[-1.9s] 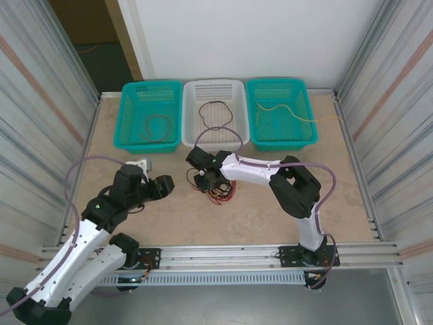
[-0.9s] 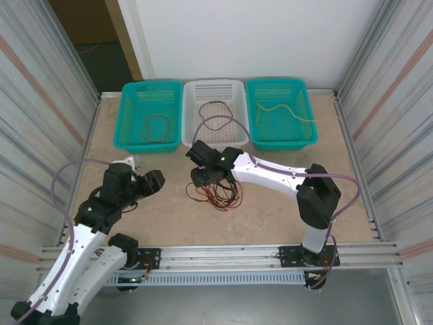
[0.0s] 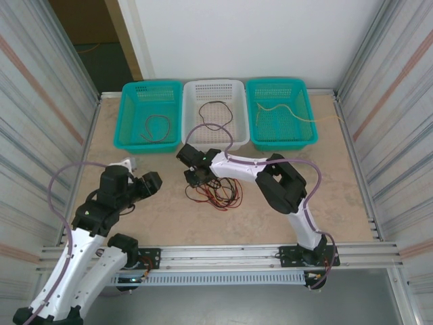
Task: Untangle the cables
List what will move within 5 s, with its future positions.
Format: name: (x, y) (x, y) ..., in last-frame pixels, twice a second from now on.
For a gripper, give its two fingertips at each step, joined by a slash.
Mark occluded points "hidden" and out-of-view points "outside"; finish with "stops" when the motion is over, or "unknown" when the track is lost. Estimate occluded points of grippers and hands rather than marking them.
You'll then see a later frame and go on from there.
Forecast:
red cable: (211, 194) (211, 192) (206, 178) (203, 173) (200, 169) (199, 163) (191, 154) (178, 153) (176, 154) (176, 152) (175, 151)
red cable: (227, 192) (227, 192) (220, 185) stops
robot's left gripper: (147, 183)/(160, 177) (152, 182)/(164, 177) (182, 168)/(188, 170) (201, 163)/(208, 168) (204, 158)/(205, 158) (201, 142)/(202, 142) (188, 128)/(188, 128) (166, 125)/(166, 125) (172, 127)/(173, 127) (172, 125)/(172, 125) (170, 124)/(170, 124)
robot's right gripper: (194, 181)/(198, 179) (196, 177)/(197, 177) (197, 140)/(198, 140) (197, 140)/(197, 140) (198, 141)/(203, 140) (215, 164)/(226, 165) (217, 190)/(225, 190) (225, 184)/(236, 182) (189, 193)/(201, 184) (179, 188)/(188, 180) (179, 177)/(190, 169)

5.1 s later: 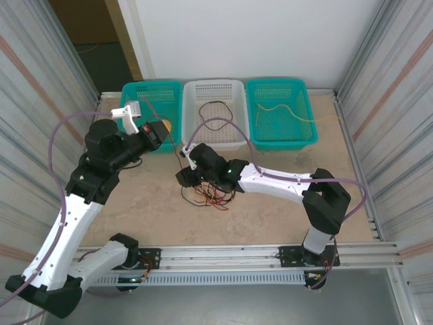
red cable: (175, 150) (166, 148) (183, 158) (193, 163) (193, 163) (189, 158) (148, 129) (147, 107) (155, 113) (150, 124) (150, 123)
robot's left gripper: (170, 124)/(170, 124) (148, 123)/(148, 123) (161, 138)/(168, 130) (183, 156)/(187, 152) (190, 154)/(190, 153) (179, 136)/(179, 136) (137, 105)/(138, 104) (138, 79)/(138, 79) (144, 94)/(152, 87) (161, 119)/(172, 116) (173, 176)/(181, 174)
robot's right gripper: (180, 175)/(190, 167) (185, 179)/(185, 179) (190, 184)/(191, 184) (191, 184)/(192, 184) (191, 185)/(191, 184) (198, 187)/(207, 182) (212, 186)/(221, 183) (222, 178)/(233, 175) (231, 171)/(242, 169) (236, 176)/(248, 175) (231, 184)/(240, 184)

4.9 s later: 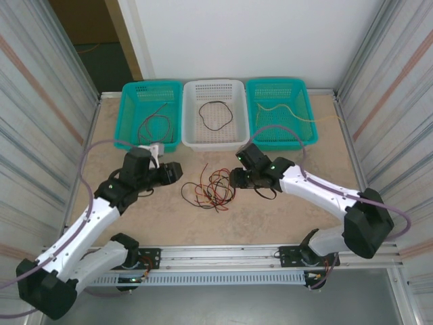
black cable: (216, 194) (216, 194) (216, 193) (216, 180) (216, 175) (216, 170) (212, 166) (206, 163) (200, 160) (223, 149) (213, 133)
robot's left gripper: (172, 170)/(182, 168) (172, 183)/(179, 181) (169, 180)/(177, 178) (178, 169)/(185, 168) (194, 163)/(202, 165) (204, 164)/(212, 168) (211, 166)/(216, 168) (197, 158)/(197, 159) (161, 145)/(162, 145) (182, 145)/(183, 145) (168, 143)/(176, 146)
robot's right gripper: (233, 180)/(243, 180) (206, 193)/(216, 191) (207, 193)/(208, 193) (208, 167)/(208, 167) (213, 162)/(213, 162) (213, 160)/(213, 159) (211, 159)/(212, 158) (215, 159)/(215, 159) (222, 180)/(222, 180) (236, 169)/(237, 168) (247, 158)/(248, 158)

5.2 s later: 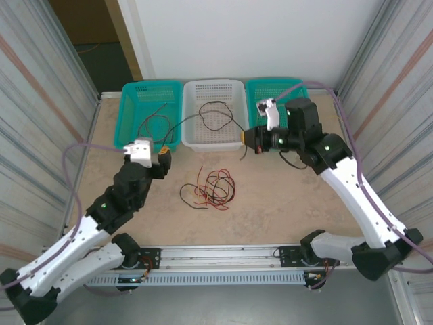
black cable: (209, 127) (230, 96) (222, 107) (218, 113) (214, 118) stops
black cable: (220, 188) (220, 188) (220, 188) (220, 188) (220, 188) (218, 186) (210, 173) (211, 169) (215, 165) (216, 162) (220, 157)
robot's left gripper: (144, 147)/(165, 148) (139, 172)/(161, 169) (148, 179)/(170, 176) (150, 173)/(171, 167) (145, 166)/(160, 157) (150, 172)/(164, 165) (176, 164)/(185, 163) (190, 163)/(199, 164) (194, 153)/(203, 160) (221, 165)/(229, 179) (222, 170)/(224, 173)
robot's right gripper: (242, 135)/(242, 135) (235, 81)/(235, 81) (223, 82)/(228, 84) (218, 141)/(229, 141) (217, 187)/(227, 184) (220, 184)/(220, 184) (216, 164)/(216, 164) (217, 162)/(218, 162) (221, 158)/(222, 158) (221, 157)/(221, 156) (227, 148)/(228, 147)

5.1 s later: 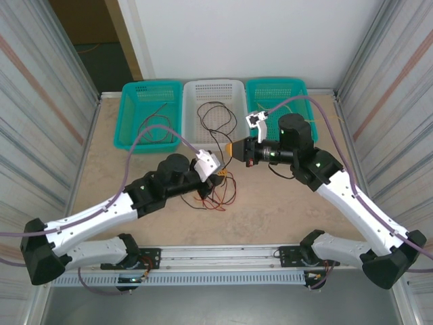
black cable: (221, 156) (223, 149) (221, 146) (222, 145) (219, 143) (216, 140) (215, 139) (216, 137) (215, 134) (216, 134) (209, 135)
robot's left gripper: (226, 172)/(227, 173) (231, 170)/(231, 170) (215, 167)/(224, 169) (190, 169)/(200, 163) (217, 177)/(223, 170) (221, 173)/(226, 166) (224, 168)/(225, 165) (225, 167)/(227, 164) (229, 167)/(229, 166) (232, 181)/(232, 181) (188, 162)/(189, 162)
robot's right gripper: (227, 147)/(227, 147) (228, 138)/(228, 138) (228, 136)/(228, 136) (230, 137)/(231, 137) (227, 132)/(227, 132) (225, 131)/(226, 130) (225, 129)/(226, 129) (225, 129)/(225, 129) (226, 123)/(226, 123) (226, 109)/(227, 109) (225, 124)/(225, 124)

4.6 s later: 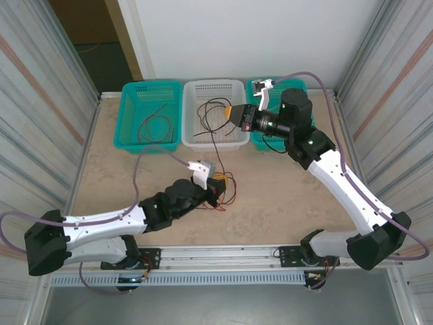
black cable: (214, 132) (207, 136) (207, 126) (211, 106) (209, 106) (210, 112) (212, 119) stops
red cable: (217, 188) (217, 188) (217, 188) (217, 188) (217, 188) (217, 188) (217, 188) (217, 184) (216, 179) (215, 175) (215, 175)
robot's left gripper: (226, 177)/(227, 177) (185, 161)/(185, 161) (172, 168)/(190, 170) (154, 176)/(170, 170) (149, 184)/(165, 175) (141, 178)/(159, 167) (145, 174)/(162, 164) (151, 178)/(168, 168) (170, 176)/(180, 171) (192, 178)/(201, 175) (192, 170)/(201, 168)
robot's right gripper: (225, 111)/(226, 111) (224, 130)/(225, 130) (222, 124)/(222, 124) (221, 78)/(221, 78) (221, 112)/(232, 114) (219, 162)/(234, 158) (219, 188)/(231, 186) (224, 190)/(224, 190) (220, 174)/(221, 174) (219, 167)/(220, 167) (217, 171)/(218, 170)

